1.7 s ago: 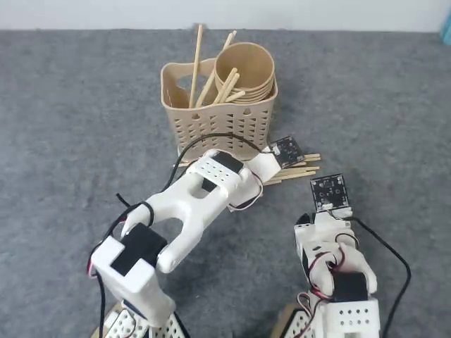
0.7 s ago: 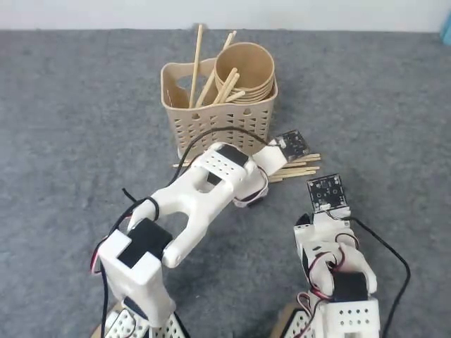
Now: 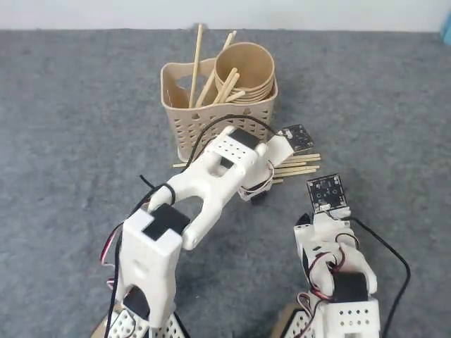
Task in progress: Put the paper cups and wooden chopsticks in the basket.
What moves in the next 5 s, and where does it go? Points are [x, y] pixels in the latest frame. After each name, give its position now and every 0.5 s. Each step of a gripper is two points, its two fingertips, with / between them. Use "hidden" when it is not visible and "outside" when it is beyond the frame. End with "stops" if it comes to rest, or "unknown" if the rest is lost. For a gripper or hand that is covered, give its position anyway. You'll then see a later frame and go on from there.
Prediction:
wooden chopstick: [223, 190] [227, 204] [231, 217] [219, 214] [195, 154] [184, 66] [176, 38] [189, 79] [201, 83] [210, 77] [210, 77]
wooden chopstick: [195, 77] [195, 77] [195, 77] [195, 77] [195, 77] [195, 77] hidden [195, 77] [201, 76] [208, 75] [208, 75]
left gripper: [254, 192]/[256, 199] [256, 200]/[259, 206] [258, 209]/[261, 214] [242, 200]/[246, 205] [210, 139]/[216, 143] [194, 47]/[202, 50] [180, 0]/[190, 0] [171, 22]/[187, 24] [122, 72]/[150, 69] [80, 126]/[116, 118] [97, 165]/[125, 154]

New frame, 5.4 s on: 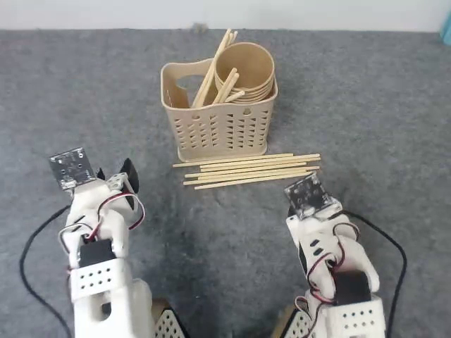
wooden chopstick: [233, 161] [233, 161] [233, 161] [231, 162] [227, 167] [222, 183] [226, 192] [226, 192] [226, 191] [226, 190] [245, 170]
wooden chopstick: [246, 170] [246, 170] [246, 170] [246, 171] [246, 178] [241, 207] [228, 232] stops
wooden chopstick: [245, 177] [245, 177] [245, 177] [245, 177] [245, 184] [242, 210] [235, 228] stops
wooden chopstick: [255, 180] [255, 180] [255, 180] [255, 181] [255, 187] [253, 210] [250, 221] [250, 221] [250, 220] [251, 219] [253, 217]
wooden chopstick: [259, 173] [259, 173] [259, 173] [259, 174] [258, 182] [252, 214] [240, 240] stops
wooden chopstick: [260, 161] [260, 161] [260, 161] [259, 164] [255, 174] [251, 202] [249, 214] [249, 214] [250, 215] [252, 216] [252, 190]
wooden chopstick: [261, 165] [261, 165] [261, 165] [260, 167] [259, 177] [253, 207] [249, 219] [249, 219] [250, 220] [252, 222] [251, 196]
left gripper: [100, 168]/[128, 158] [104, 170]/[131, 160] [107, 170]/[132, 159] [107, 170]/[133, 158] [107, 170]/[133, 158] [106, 170]/[131, 158] [101, 170]/[125, 159] [93, 170]/[117, 158] [90, 170]/[114, 156] stops
right gripper: [292, 206]/[303, 203] [288, 176]/[311, 176] [285, 151]/[303, 174] [286, 148]/[296, 177] [284, 170]/[290, 185] [271, 210]/[279, 217] [267, 227]/[287, 215] [250, 228]/[272, 214] [243, 223]/[261, 212] [243, 214]/[251, 208] [255, 205]/[263, 200]

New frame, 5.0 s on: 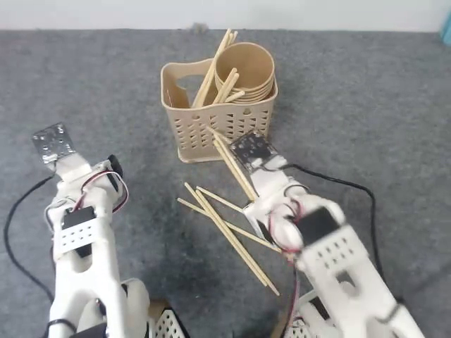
wooden chopstick: [226, 234] [226, 234] [226, 234] [226, 234] [226, 234] [226, 234] [226, 234] [226, 234] [226, 234] [226, 234] [203, 246]
wooden chopstick: [237, 242] [237, 242] [237, 242] [237, 242] [237, 242] [237, 242] [237, 242] [237, 242] [237, 242] [237, 242] [206, 252]
wooden chopstick: [252, 190] [244, 155] [243, 82] [209, 49] [204, 60] [206, 74] [198, 76] stops
wooden chopstick: [251, 196] [242, 156] [241, 83] [207, 50] [205, 63] [214, 77] stops
left gripper: [89, 168]/[113, 155] [89, 168]/[113, 155] [89, 168]/[113, 155] [89, 168]/[113, 155] [88, 167]/[112, 153] [88, 166]/[111, 152] [88, 166]/[111, 152] [112, 179]/[138, 170] [137, 192]/[165, 188] [171, 197]/[199, 197] [180, 196]/[195, 196]
right gripper: [255, 205]/[263, 200] [247, 179]/[257, 173] [232, 99]/[248, 96] [200, 52]/[215, 50] [195, 37]/[214, 32] [221, 66]/[243, 60] [256, 115]/[279, 113] [261, 162]/[284, 156] [266, 209]/[290, 200] [268, 228]/[292, 217] [270, 227]/[294, 216]

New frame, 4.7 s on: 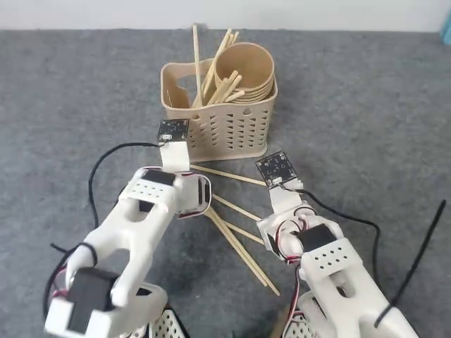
wooden chopstick: [226, 234] [188, 254] [182, 250] [177, 247] [172, 245] stops
wooden chopstick: [237, 242] [185, 259] [178, 254] [134, 196] [81, 123] [88, 69] [139, 53] [164, 69] [171, 95] [172, 100] [172, 100]
left gripper: [175, 197]/[202, 197] [184, 195]/[190, 195] [171, 190]/[177, 190] [111, 148]/[118, 145] [39, 97]/[47, 91] [26, 52]/[38, 46] [88, 18]/[99, 16] [120, 24]/[148, 20] [115, 51]/[177, 43] [31, 129]/[94, 93] [82, 194]/[131, 165]

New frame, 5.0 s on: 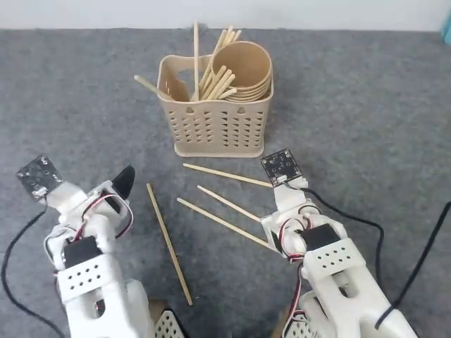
wooden chopstick: [235, 228] [235, 228] [235, 228] [235, 228] [235, 228] [235, 228] [235, 228] [237, 230] [236, 245] [223, 226] [224, 169]
left gripper: [82, 194]/[131, 165] [99, 200]/[147, 173] [95, 198]/[142, 172] [92, 196]/[136, 170] [89, 194]/[133, 168] stops
right gripper: [271, 227]/[295, 215] [277, 220]/[302, 210] [259, 218]/[282, 206] [242, 215]/[263, 202] [226, 213]/[246, 199] [199, 212]/[216, 194] [200, 213]/[214, 196] [196, 214]/[202, 207] [197, 211]/[202, 206] [196, 189]/[205, 184] [222, 151]/[234, 147]

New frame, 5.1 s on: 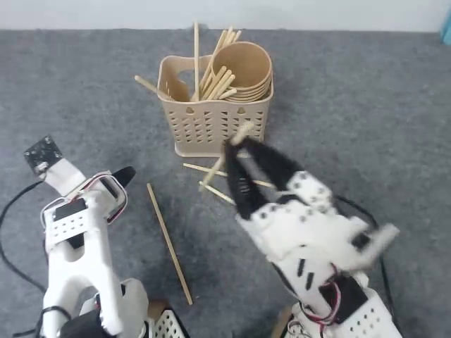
wooden chopstick: [225, 156] [226, 91] [211, 51] [203, 51] [205, 57] stops
wooden chopstick: [255, 214] [255, 214] [255, 214] [255, 214] [255, 214] [255, 214] [253, 216] [248, 222] [244, 228] [239, 235] [235, 242]
right gripper: [228, 143]/[242, 139] [237, 62]/[255, 61] [215, 16]/[228, 15] [195, 27]/[221, 22] [215, 95]/[249, 85] [230, 178]/[259, 164] [222, 217]/[243, 204] [220, 212]/[235, 202] [218, 206]/[227, 200] [210, 205]/[217, 200] [197, 207]/[205, 201]

